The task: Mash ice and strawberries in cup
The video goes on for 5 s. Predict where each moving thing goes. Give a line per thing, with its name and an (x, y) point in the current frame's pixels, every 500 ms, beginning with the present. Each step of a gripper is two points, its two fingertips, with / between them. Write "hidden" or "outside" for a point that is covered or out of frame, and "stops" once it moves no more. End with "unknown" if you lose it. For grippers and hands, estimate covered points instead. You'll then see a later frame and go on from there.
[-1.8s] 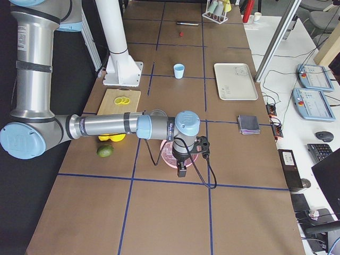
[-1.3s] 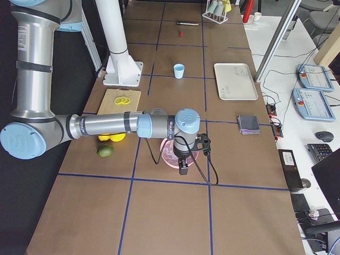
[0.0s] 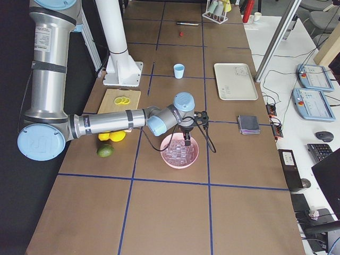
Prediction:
clear ice cube: (178, 151) (178, 151) (178, 151) (178, 151) (178, 151) (178, 151) (178, 151) (181, 145) (184, 139) (187, 132) (194, 106)
robot's right gripper: (187, 129)/(188, 144) (183, 132)/(184, 144) (178, 137)/(179, 149) (177, 141)/(177, 151) (176, 142)/(177, 151) (177, 142)/(177, 151) (178, 142)/(178, 151) (178, 144)/(178, 151) (178, 144)/(179, 148) (185, 131)/(185, 135) (199, 102)/(199, 105)

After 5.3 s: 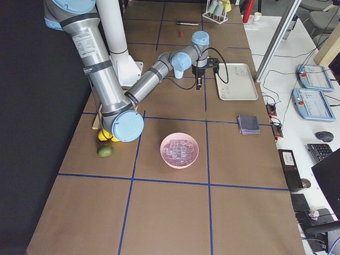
clear ice cube: (199, 88) (190, 75) (183, 66) (180, 64) hidden hidden hidden hidden hidden hidden hidden
robot's right gripper: (198, 87)/(198, 90) (189, 74)/(189, 77) (183, 63)/(183, 65) (180, 62)/(179, 64) (180, 64)/(179, 67) (181, 60)/(179, 68) (185, 70)/(185, 79) (194, 92)/(195, 103) (187, 118)/(190, 131) (177, 129)/(179, 143) (175, 140)/(176, 154)

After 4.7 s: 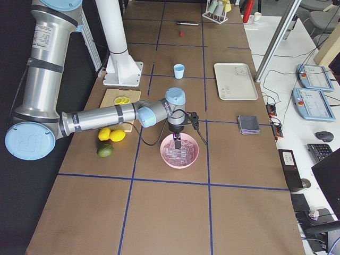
clear ice cube: (175, 157) (175, 157) (175, 157) (175, 157) (175, 156) (175, 153) (175, 150) (178, 140) (186, 114) (191, 89) (187, 72)
robot's right gripper: (176, 135)/(177, 148) (173, 143)/(175, 156) (173, 147)/(174, 160) (173, 148)/(174, 161) (173, 149)/(174, 160) (173, 151)/(174, 159) (173, 152)/(174, 156) (177, 139)/(177, 142) (188, 111)/(188, 114) (192, 87)/(192, 89) (187, 68)/(187, 70)

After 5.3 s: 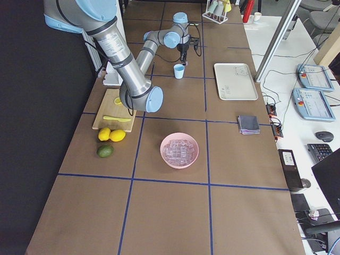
robot's right gripper: (185, 63)/(184, 65) (181, 63)/(180, 65) (179, 63)/(179, 65) (180, 59)/(178, 67) (182, 59)/(180, 68) (189, 76)/(190, 85) (191, 108)/(194, 118) (182, 133)/(184, 146) (179, 144)/(182, 158) (181, 147)/(186, 160) (181, 150)/(184, 158)

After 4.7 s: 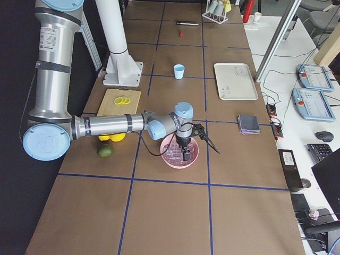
clear ice cube: (185, 156) (185, 155) (186, 151) (191, 126) (196, 96) (191, 81) (186, 65) (183, 61) (181, 63) (179, 66) hidden
robot's right gripper: (181, 148)/(185, 160) (182, 151)/(183, 157) (183, 151)/(185, 154) (191, 125)/(192, 128) (196, 93)/(196, 96) (192, 72)/(192, 74) (186, 60)/(186, 62) (183, 62)/(182, 63) (181, 65)/(181, 67) (180, 63)/(179, 68) (180, 59)/(178, 67)

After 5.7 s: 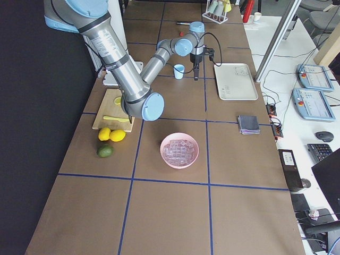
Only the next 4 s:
robot's left gripper: outside/(184, 0) outside/(186, 0) outside/(186, 0) outside (198, 0)/(196, 4) (192, 15)/(191, 19) (188, 26)/(186, 31) (185, 31)/(184, 36) (184, 32)/(182, 37)
robot's right gripper: (195, 71)/(196, 80) (205, 100)/(210, 111) (196, 133)/(202, 147) (177, 158)/(181, 176) (174, 158)/(177, 177) stops

